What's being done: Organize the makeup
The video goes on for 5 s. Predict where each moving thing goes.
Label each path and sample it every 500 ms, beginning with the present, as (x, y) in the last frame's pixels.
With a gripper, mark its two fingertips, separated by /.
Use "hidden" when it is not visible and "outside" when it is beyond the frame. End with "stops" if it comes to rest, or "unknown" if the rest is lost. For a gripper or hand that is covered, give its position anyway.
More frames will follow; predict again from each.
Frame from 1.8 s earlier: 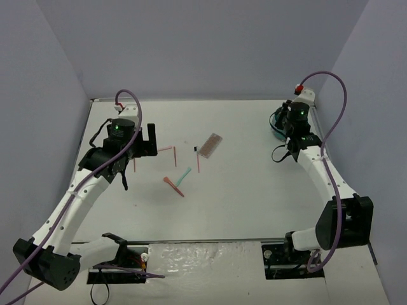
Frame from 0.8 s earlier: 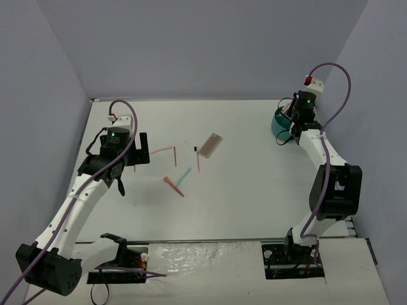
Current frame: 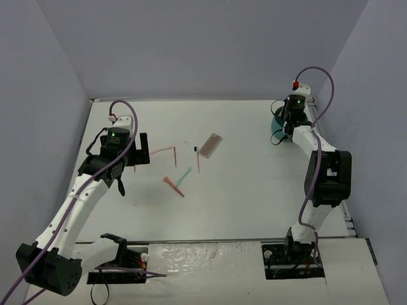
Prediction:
light pink slim brush: (161, 150) (161, 150) (161, 150) (161, 150) (161, 150) (161, 148) (174, 143) (187, 138) (203, 145) (207, 146) hidden
robot's left gripper: (120, 155)/(145, 154) (121, 156)/(147, 155) (142, 142)/(163, 146) (154, 142)/(165, 149) (159, 147)/(165, 152) (162, 149)/(164, 150) (162, 153)/(163, 154) (185, 134)/(186, 135) (204, 142)/(206, 143) (207, 141)/(209, 142) (201, 139)/(213, 146)
robot's right gripper: (287, 113)/(291, 114) (271, 112)/(287, 115) (258, 119)/(279, 122) (249, 125)/(268, 127) (249, 128)/(268, 130) (250, 128)/(268, 130) (249, 128)/(267, 130) (223, 133)/(238, 132) (206, 131)/(219, 130) (210, 132)/(214, 131) (217, 131)/(218, 131)

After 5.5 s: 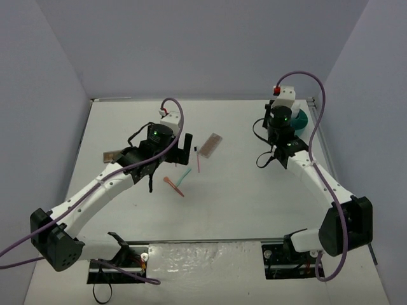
mint green brush: (183, 177) (183, 177) (183, 177) (183, 177) (183, 177) (183, 177) (183, 177) (183, 177) (183, 177) (186, 170) (197, 155)
robot's left gripper: (163, 146)/(187, 152) (128, 156)/(154, 157) (126, 162)/(151, 162) (127, 162)/(152, 162) (142, 166)/(164, 167) (169, 170)/(188, 174) (177, 176)/(188, 180) (182, 172)/(189, 175) (185, 174)/(188, 175) (185, 168)/(187, 169) (199, 145)/(201, 146)
robot's right gripper: (270, 112)/(272, 112) (288, 107)/(290, 107) (286, 106)/(288, 106) (281, 111)/(290, 111) (274, 100)/(298, 102) (267, 120)/(291, 123) (266, 123)/(290, 126) (266, 124)/(290, 126) (266, 124)/(290, 126) (259, 126)/(282, 127) (229, 133)/(245, 130)

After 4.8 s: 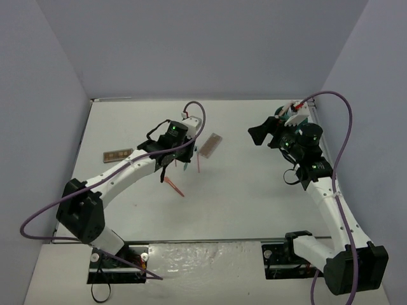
mint green brush: (188, 159) (206, 149) (211, 149) (215, 149) (219, 149) hidden hidden hidden hidden hidden hidden
robot's left gripper: (190, 154)/(192, 155) (206, 145)/(208, 146) (213, 143)/(215, 144) (215, 144)/(217, 145) (203, 141)/(220, 149) (143, 142)/(167, 140) (113, 156)/(140, 152) (110, 158)/(136, 154) (114, 160)/(139, 156) (121, 165)/(136, 160) (130, 161)/(139, 159)
robot's right gripper: (250, 129)/(269, 128) (220, 133)/(232, 131) (215, 133)/(222, 133) (217, 132)/(218, 132) (229, 130)/(230, 130) (280, 102)/(282, 102) (289, 97)/(291, 97) (281, 105)/(289, 105) (273, 93)/(296, 94) (262, 116)/(285, 118) (257, 120)/(280, 119)

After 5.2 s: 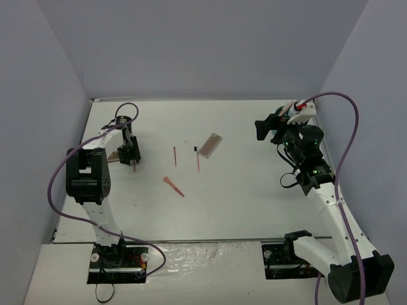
thin coral eye brush: (134, 161) (135, 161) (168, 150) (205, 138) (216, 137) (219, 135) (247, 128) hidden hidden hidden hidden
robot's left gripper: (131, 164)/(137, 163) (136, 163)/(137, 163) (158, 149)/(159, 149) (202, 142)/(203, 143) (214, 142)/(215, 142) (217, 140)/(218, 141) (191, 136)/(213, 145) (131, 139)/(157, 140) (127, 150)/(152, 150) stops
robot's right gripper: (256, 121)/(280, 121) (256, 123)/(280, 122) (248, 126)/(268, 124) (222, 132)/(232, 129) (216, 131)/(222, 129) (218, 131)/(219, 130) (250, 123)/(251, 123) (309, 111)/(311, 112) (324, 102)/(325, 103) (309, 103)/(310, 103) (301, 105)/(311, 107)

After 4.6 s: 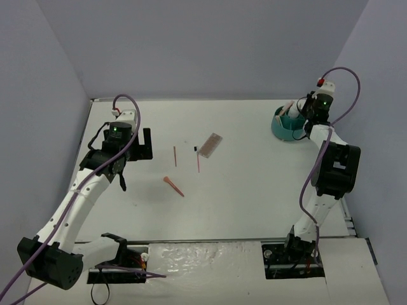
orange powder brush: (174, 186) (174, 186) (174, 186) (174, 186) (174, 186) (177, 184) (192, 157) (214, 142) (218, 141) (219, 141) (247, 131)
robot's left gripper: (124, 150)/(149, 150) (124, 150)/(149, 150) (128, 153)/(153, 151) (152, 179)/(174, 174) (168, 187)/(180, 183) (175, 187)/(177, 187) (192, 160)/(193, 160) (214, 145)/(215, 146) (219, 145)/(220, 146) (219, 144)/(220, 145) (195, 142)/(217, 150)
robot's right gripper: (308, 104)/(309, 105) (301, 105)/(311, 107) (312, 88)/(328, 93) (302, 107)/(325, 117) (276, 120)/(299, 125) (273, 122)/(297, 125) (244, 132)/(261, 130) (218, 141)/(228, 137) (215, 136)/(220, 134) (218, 136)/(219, 136) (244, 127)/(246, 127)

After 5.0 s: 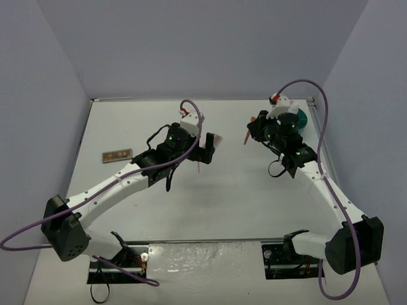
orange powder brush: (249, 130) hidden hidden (308, 102) (307, 103) hidden hidden hidden hidden hidden hidden
robot's left gripper: (191, 141)/(213, 149) (130, 138)/(155, 138) (127, 149)/(152, 149) (124, 148)/(149, 148) (124, 148)/(149, 149) (124, 148)/(149, 149) (132, 151)/(156, 151) (153, 148)/(172, 145) (169, 156)/(180, 154) (172, 158)/(179, 157) (175, 159)/(175, 159)
robot's right gripper: (249, 125)/(251, 124) (313, 99)/(316, 99) (320, 89)/(323, 89) (309, 94)/(312, 94) (307, 99)/(309, 99) (304, 103)/(308, 103) (311, 90)/(332, 97) (307, 109)/(331, 119) (287, 119)/(311, 127) (286, 121)/(311, 128) (283, 122)/(307, 127)

